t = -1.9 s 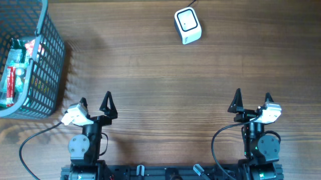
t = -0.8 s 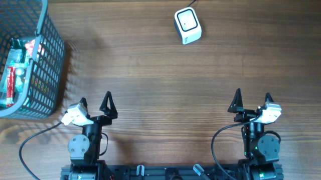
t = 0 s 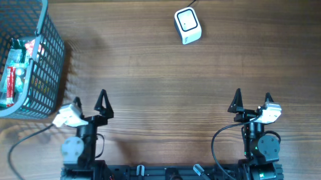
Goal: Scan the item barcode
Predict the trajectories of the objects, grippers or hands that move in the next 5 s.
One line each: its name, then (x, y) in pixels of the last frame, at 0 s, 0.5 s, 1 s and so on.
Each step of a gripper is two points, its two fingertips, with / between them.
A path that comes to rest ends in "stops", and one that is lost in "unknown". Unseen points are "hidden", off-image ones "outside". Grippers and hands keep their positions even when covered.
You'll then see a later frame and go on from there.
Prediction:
yellow bottle with silver cap: (31, 80) hidden hidden (31, 80) (31, 80) (31, 80) (31, 80) (29, 79) (26, 76) (10, 26) (111, 39)
robot's left gripper: (79, 96)/(102, 90) (48, 77)/(79, 62) (35, 39)/(66, 22) outside/(16, 26) outside/(11, 50) (4, 78)/(28, 63) (17, 80)/(32, 71) (26, 80)/(36, 74) (16, 70)/(23, 66) (0, 27)/(9, 24) (101, 35)/(109, 34)

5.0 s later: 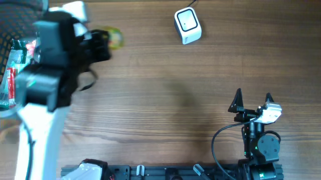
yellow bottle with silver cap: (111, 39) (143, 54) (174, 70) (193, 79) hidden hidden (204, 96) stops
robot's left gripper: (101, 35)/(109, 34) (167, 49)/(174, 49) (180, 57)/(186, 56) (200, 77)/(206, 77) (203, 88)/(209, 88) (200, 92)/(214, 94) (197, 71)/(220, 74) (111, 13)/(138, 5) outside/(7, 12) (9, 50)/(30, 31) (25, 58)/(44, 42)

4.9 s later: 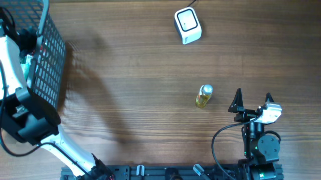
pink and white tissue pack: (35, 49) hidden hidden (4, 24) (78, 34) (151, 56) (167, 65) (174, 73) (180, 80) stops
robot's left gripper: (22, 57)/(41, 41) (32, 60)/(48, 47) (37, 58)/(46, 50) outside (70, 35)/(85, 29) (146, 49)/(161, 48) (162, 57)/(176, 57) (173, 64)/(185, 65) (176, 76)/(188, 78) (170, 78)/(193, 82) (151, 35)/(178, 36)

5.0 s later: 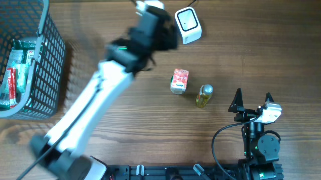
red stick packet: (12, 87) (12, 87) (12, 87) (12, 87) (10, 87) (8, 85) (7, 84) (4, 77) (8, 59) (18, 67) (18, 67)
robot's left gripper: (145, 30)/(174, 30) outside/(22, 23) outside outside/(13, 70) (9, 99)/(21, 91) (9, 100)/(19, 92) (20, 99)/(20, 99) (3, 76)/(3, 76) (16, 77)/(18, 76) (5, 80)/(30, 73) (7, 76)/(33, 73)

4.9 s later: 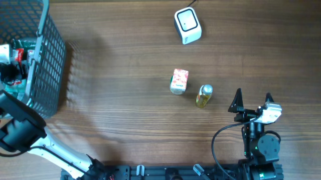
red stick packet: (18, 67) (18, 67) (18, 66) (18, 64) hidden hidden hidden (127, 62) (133, 71) (140, 70) (144, 69)
green and white flat package: (20, 74) (20, 74) (20, 73) (16, 66) (8, 55) (29, 57) (90, 67) (139, 77) (139, 85) (136, 85) (133, 85)
mint green soft packet: (20, 78) (20, 78) (19, 77) (14, 72) (8, 66) hidden hidden (132, 85) (133, 91) (130, 90) (127, 89)
robot's left gripper: (6, 76)/(31, 72) (12, 73)/(36, 72) (20, 73)/(36, 73) (26, 72)/(31, 72) outside (25, 30)/(28, 30) (109, 48)/(111, 47) (138, 77)/(139, 77) (139, 82)/(141, 82) (127, 82)/(150, 80) (90, 44)/(117, 39)

